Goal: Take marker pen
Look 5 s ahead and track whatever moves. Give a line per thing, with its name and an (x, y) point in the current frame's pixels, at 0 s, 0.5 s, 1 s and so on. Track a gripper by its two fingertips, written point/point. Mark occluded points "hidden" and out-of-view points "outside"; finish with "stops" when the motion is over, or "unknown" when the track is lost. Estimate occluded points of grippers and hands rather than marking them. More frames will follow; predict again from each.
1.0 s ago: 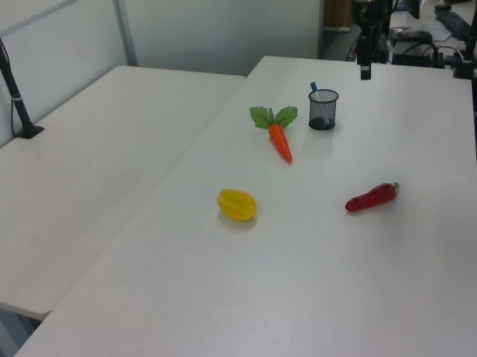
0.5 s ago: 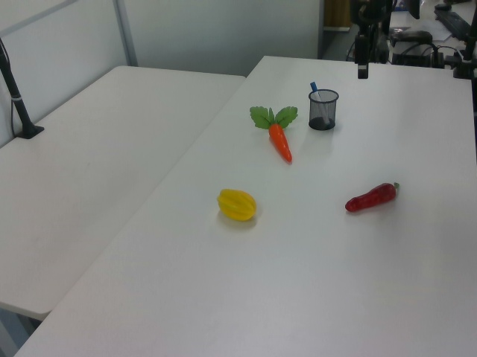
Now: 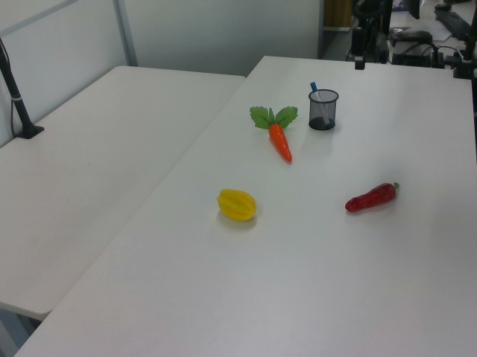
blue-capped white marker pen: (320, 103) (320, 103) (320, 103) (320, 103) (320, 103) (320, 102) (318, 82) (317, 64) (321, 87) (333, 128) (335, 142)
gripper: (370, 54)/(360, 69) (365, 45)/(350, 58) (344, 55)/(326, 65) (327, 74)/(309, 82) (317, 84)/(308, 89) (314, 85)/(310, 87) (310, 67)/(306, 69) (311, 32)/(307, 33) (309, 67)/(305, 69) (314, 111)/(311, 115) (314, 129)/(312, 133)

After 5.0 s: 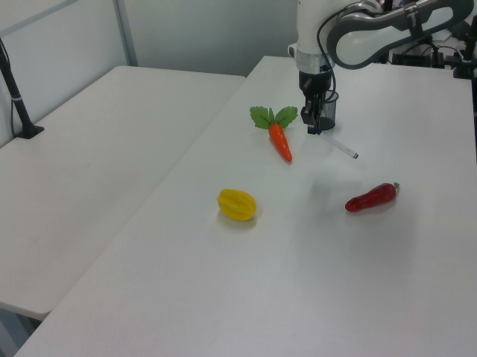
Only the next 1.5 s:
blue-capped white marker pen: (335, 143) (335, 152) (324, 174) (324, 174)
gripper: (314, 129)/(312, 133) (314, 137)/(312, 141) (316, 131)/(309, 146) (328, 100)/(318, 119)

